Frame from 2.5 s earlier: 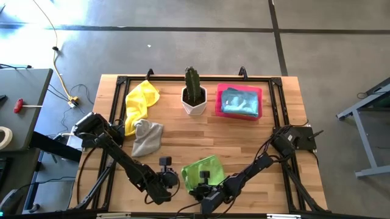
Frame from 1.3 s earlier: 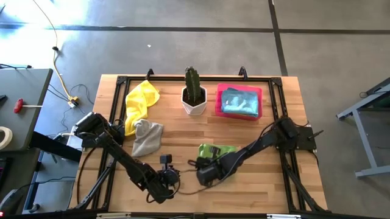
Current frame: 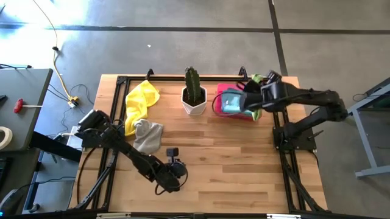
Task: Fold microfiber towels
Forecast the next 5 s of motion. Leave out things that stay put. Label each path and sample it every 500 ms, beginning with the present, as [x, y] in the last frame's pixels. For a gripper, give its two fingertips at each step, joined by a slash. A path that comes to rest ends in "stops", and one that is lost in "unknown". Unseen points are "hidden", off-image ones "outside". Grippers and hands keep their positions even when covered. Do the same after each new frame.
green microfiber towel: [258, 97] [260, 90] [245, 94] [240, 96] stops
gray microfiber towel: [147, 137] [147, 137] [147, 137] [147, 137] [147, 137] [147, 137] [156, 141] [172, 148] [185, 153] stops
robot's left gripper: [185, 165]/[185, 168] [188, 158]/[188, 161] [189, 150]/[189, 153] [189, 150]/[189, 153] [189, 150]/[189, 153] [167, 142]/[167, 145] [146, 142]/[146, 142] [161, 149]/[161, 149] [191, 164]/[191, 164] [187, 182]/[187, 182] [184, 191]/[184, 191]
robot's right gripper: [255, 84]/[255, 84] [270, 71]/[270, 71] [233, 93]/[233, 93] [227, 103]/[227, 102] [225, 108]/[227, 103] [222, 138]/[223, 132] [221, 145]/[222, 139] [218, 148]/[220, 142] [211, 153]/[213, 147] [205, 150]/[206, 144] [203, 149]/[201, 144]

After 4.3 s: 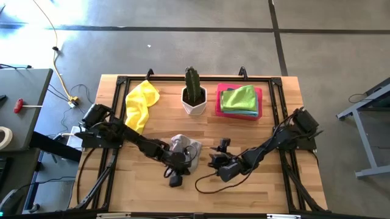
gray microfiber towel: [185, 153] [185, 153] [185, 153] [185, 153] [193, 152] [206, 157] [206, 149] [208, 141] [204, 136] [209, 139] [206, 137]
robot's left gripper: [189, 175]/[189, 175] [184, 190]/[184, 190] [184, 190]/[184, 190] [184, 190]/[184, 190] [187, 186]/[187, 186] [202, 166]/[201, 167] [209, 145]/[210, 153] [206, 132]/[210, 140] [196, 125]/[200, 131] [182, 124]/[187, 130] [199, 134]/[202, 141]
robot's right gripper: [209, 153]/[210, 147] [204, 148]/[202, 143] [198, 146]/[197, 141] [197, 144]/[197, 144] [209, 148]/[209, 148] [217, 157]/[217, 157] [217, 144]/[217, 144] [210, 136]/[211, 136] [209, 134]/[209, 134] [215, 135]/[215, 135] [209, 131]/[209, 131]

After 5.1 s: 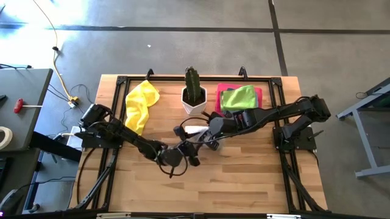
gray microfiber towel: [205, 137] [198, 136] [197, 139] [195, 139] [198, 138] [197, 135] [197, 135] [194, 136] [193, 136] [194, 138] [193, 143]
robot's left gripper: [200, 133]/[204, 141] [189, 120]/[193, 126] [186, 126]/[190, 132] [181, 127]/[185, 132] [191, 141]/[195, 148] [195, 123]/[200, 130] [186, 116]/[192, 120] [180, 121]/[186, 126] [185, 133]/[189, 140] [186, 135]/[189, 141] [184, 136]/[186, 141]
robot's right gripper: [208, 131]/[208, 131] [207, 134]/[207, 134] [207, 138]/[207, 138] [207, 138]/[207, 138] [207, 131]/[207, 131] [202, 126]/[202, 126] [204, 125]/[204, 125] [204, 129]/[204, 129] [204, 130]/[204, 129] [204, 134]/[204, 134] [194, 127]/[194, 127]

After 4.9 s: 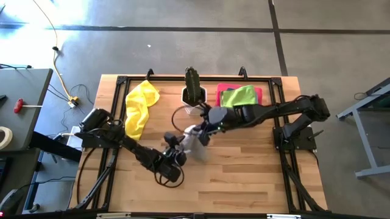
gray microfiber towel: [193, 144] [191, 142] [197, 148] [198, 149] [199, 151] [201, 155] [203, 162] [206, 168] [206, 170] stops
robot's left gripper: [185, 137]/[187, 143] [180, 128]/[184, 132] [183, 134]/[187, 139] [197, 137]/[201, 144] [198, 138]/[200, 143] [201, 152]/[201, 153] [199, 171]/[199, 171] [206, 157]/[206, 157] [200, 177]/[200, 177] [201, 176]/[201, 176] [201, 173]/[201, 173]
robot's right gripper: [194, 130]/[194, 130] [195, 134]/[195, 134] [205, 139]/[205, 139] [203, 139]/[203, 139] [203, 150]/[203, 150] [209, 150]/[209, 148] [216, 183]/[216, 175] [206, 190]/[208, 183] [212, 168]/[214, 161] [213, 172]/[215, 165] [217, 179]/[220, 172]

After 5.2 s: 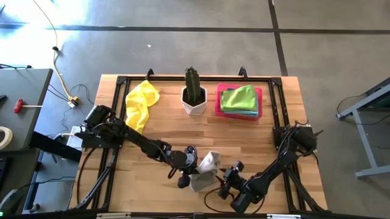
gray microfiber towel: [205, 172] [205, 172] [205, 174] [205, 176] [203, 175] [208, 168] [210, 168] [210, 168] [206, 168] [199, 167] [198, 159]
robot's left gripper: [201, 173]/[201, 173] [202, 173]/[202, 173] [202, 174]/[202, 174] [191, 186]/[191, 186] [196, 167]/[195, 173] [196, 150]/[198, 157] [204, 157]/[206, 165] [206, 157]/[207, 164] [199, 143]/[202, 149] [195, 138]/[197, 142] [195, 141]/[195, 142]
robot's right gripper: [216, 176]/[219, 170] [213, 170]/[217, 164] [213, 168]/[214, 166] [213, 188]/[213, 188] [218, 195]/[218, 195] [220, 174]/[220, 174] [213, 168]/[213, 168] [209, 169]/[209, 169] [205, 177]/[205, 177] [208, 184]/[208, 184] [214, 182]/[214, 182]

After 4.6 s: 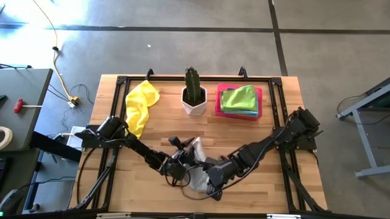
gray microfiber towel: [198, 167] [198, 157] [199, 147] [199, 140] [198, 141] [199, 159] [201, 140] [202, 132] [201, 157] [204, 164] [205, 160]
robot's left gripper: [194, 138]/[197, 141] [194, 144]/[195, 145] [189, 147]/[189, 147] [183, 116]/[183, 116] [181, 150]/[181, 150] [180, 167]/[180, 167] [181, 128]/[181, 128] [178, 120]/[178, 120] [172, 169]/[172, 169] [177, 178]/[177, 178] [179, 156]/[179, 156]
robot's right gripper: [208, 185]/[208, 185] [215, 179]/[215, 179] [236, 161]/[236, 161] [225, 134]/[225, 134] [225, 150]/[225, 150] [226, 164]/[226, 164] [227, 125]/[227, 125] [227, 119]/[227, 119] [220, 177]/[220, 177] [227, 191]/[227, 191] [231, 166]/[231, 166]

